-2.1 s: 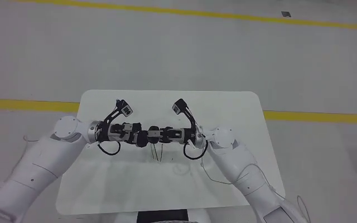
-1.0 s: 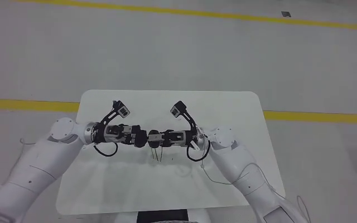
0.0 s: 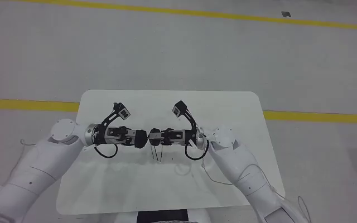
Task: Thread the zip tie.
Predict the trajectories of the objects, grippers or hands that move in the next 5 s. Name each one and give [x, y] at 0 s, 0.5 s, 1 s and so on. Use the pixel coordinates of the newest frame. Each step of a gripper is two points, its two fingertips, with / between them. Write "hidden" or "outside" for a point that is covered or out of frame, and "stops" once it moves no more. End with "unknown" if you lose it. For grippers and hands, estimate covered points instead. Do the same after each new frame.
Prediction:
black zip tie: [143, 137] [142, 137] [142, 137] [141, 137] [140, 137] [137, 136] [133, 134] [112, 117] [97, 106] stops
robot's left gripper: [147, 140]/[142, 133] [147, 138]/[144, 134] [146, 137]/[145, 135] [146, 137]/[145, 136] [145, 136]/[145, 136] [143, 136]/[143, 136] [137, 134]/[137, 133] [119, 112]/[119, 112] [100, 103]/[100, 103] stops
robot's right gripper: [148, 137]/[148, 137] [147, 137]/[147, 137] [147, 137]/[147, 137] [147, 138]/[147, 138] [147, 137]/[147, 137] [163, 125]/[160, 134] [166, 123]/[163, 131] [166, 123]/[163, 131] [162, 124]/[162, 131] [135, 141]/[159, 142] [134, 145]/[161, 139]

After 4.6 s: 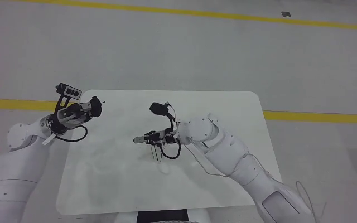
robot's right gripper: [133, 141]/[157, 140] [135, 145]/[162, 138] [136, 147]/[164, 138] [137, 151]/[165, 140] [138, 150]/[166, 140] [136, 156]/[162, 145] [149, 151]/[155, 148] [151, 151]/[157, 148] [153, 151]/[157, 149] [155, 150]/[156, 150] [152, 148]/[152, 148]

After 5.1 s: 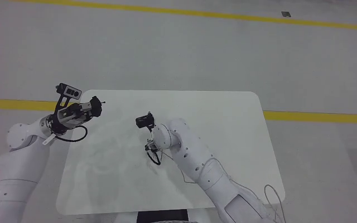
black zip tie: [95, 105] [95, 105] [95, 105] [103, 106] [110, 108] [129, 110] [138, 113] [138, 113] [143, 117] [147, 120] [145, 120]
black zip tie: [155, 149] [146, 134] [144, 131] [146, 116] [148, 102] [157, 98] [162, 99] stops
robot's left gripper: [100, 103]/[100, 103] [100, 103]/[100, 103] [100, 103]/[100, 103] [100, 103]/[100, 103] [107, 104]/[107, 104] [134, 107]/[134, 107] [143, 109]/[143, 109] [143, 109]/[143, 109] [143, 109]/[143, 109] [154, 118]/[154, 118] [151, 117]/[151, 117]
robot's right gripper: [151, 147]/[151, 147] [146, 132]/[146, 132] [145, 129]/[145, 129] [141, 100]/[141, 100] [143, 96]/[143, 95] [157, 97]/[157, 97] [162, 98]/[163, 98] stops

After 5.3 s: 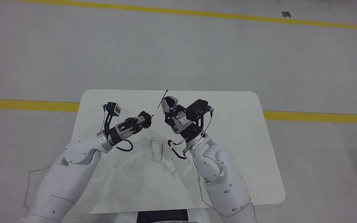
black zip tie: [162, 99] [162, 100] [159, 105] [157, 107] stops
robot's right gripper: [162, 98]/[163, 98] [162, 98]/[163, 98] [158, 106]/[158, 106] stops

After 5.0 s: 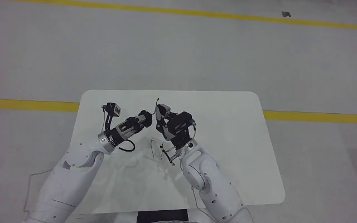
black zip tie: [145, 118] [145, 118] [145, 118] [145, 118] [145, 118] [145, 118] [145, 118] [145, 118] [145, 117] [140, 116] [135, 114]
black zip tie: [156, 106] [155, 107] [154, 108] [154, 110] [154, 111] [155, 111] [155, 112] [155, 113] [155, 111] [149, 109] [143, 106]
robot's left gripper: [150, 114]/[150, 114] [150, 114]/[150, 114] [150, 114]/[150, 114] [150, 114]/[150, 114] [150, 114]/[150, 114] [150, 114]/[150, 114] [150, 114]/[150, 114] [150, 114]/[150, 114] [150, 114]/[150, 114] [144, 115]/[143, 114] [141, 111]/[140, 111]
robot's right gripper: [156, 105]/[157, 105] [156, 106]/[156, 105] [156, 107]/[156, 107] [155, 108]/[155, 108] [156, 110]/[156, 110] [154, 111]/[154, 111] [154, 112]/[155, 112] [147, 118]/[169, 106] [148, 124]/[180, 103] [155, 122]/[187, 99] [154, 122]/[185, 99]

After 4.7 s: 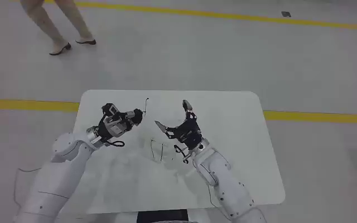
black zip tie: [146, 108] [141, 104] [137, 101] [138, 101] [138, 101] [138, 101] [138, 102] [137, 102] [138, 102] [140, 104] [146, 107]
robot's right gripper: [154, 123]/[186, 99] [152, 123]/[182, 99] [148, 124]/[180, 99] [143, 124]/[171, 101] [145, 115]/[152, 109] [141, 115]/[147, 109] [144, 112]/[145, 111] [142, 114]/[147, 110] [144, 112]/[144, 111] [150, 109]/[150, 109] [158, 107]/[159, 107]

